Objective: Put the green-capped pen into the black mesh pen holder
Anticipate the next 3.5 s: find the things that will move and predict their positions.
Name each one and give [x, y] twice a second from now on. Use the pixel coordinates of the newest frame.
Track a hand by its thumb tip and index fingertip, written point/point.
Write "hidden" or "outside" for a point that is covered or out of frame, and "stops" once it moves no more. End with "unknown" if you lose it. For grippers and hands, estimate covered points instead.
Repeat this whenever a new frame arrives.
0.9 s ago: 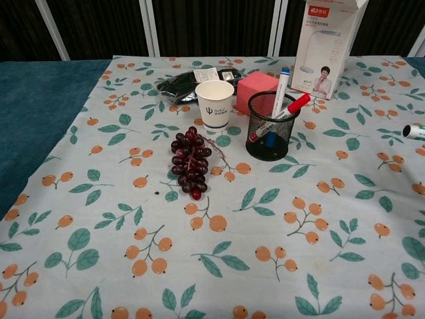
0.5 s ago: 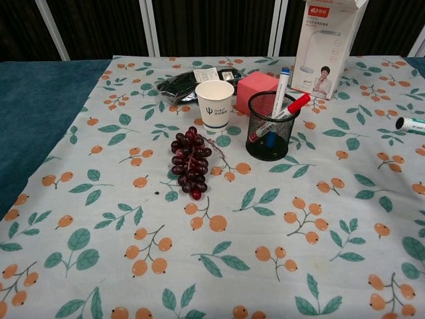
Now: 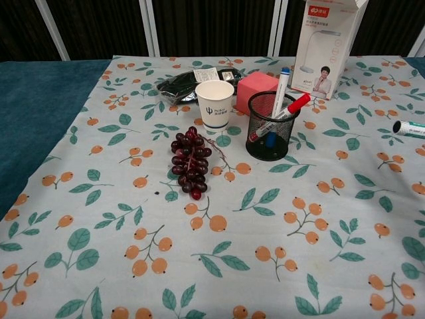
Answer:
green and white marker pen with black cap: [413, 130] [410, 127] [357, 60] [309, 63] [294, 88] [284, 108] [285, 114] [286, 114]
right five-fingered robot hand: outside outside [375, 64]/[376, 41] [328, 59]/[321, 40] [301, 78]/[282, 58] [293, 96]/[271, 71] [313, 104]/[273, 49] [390, 100]/[347, 2]

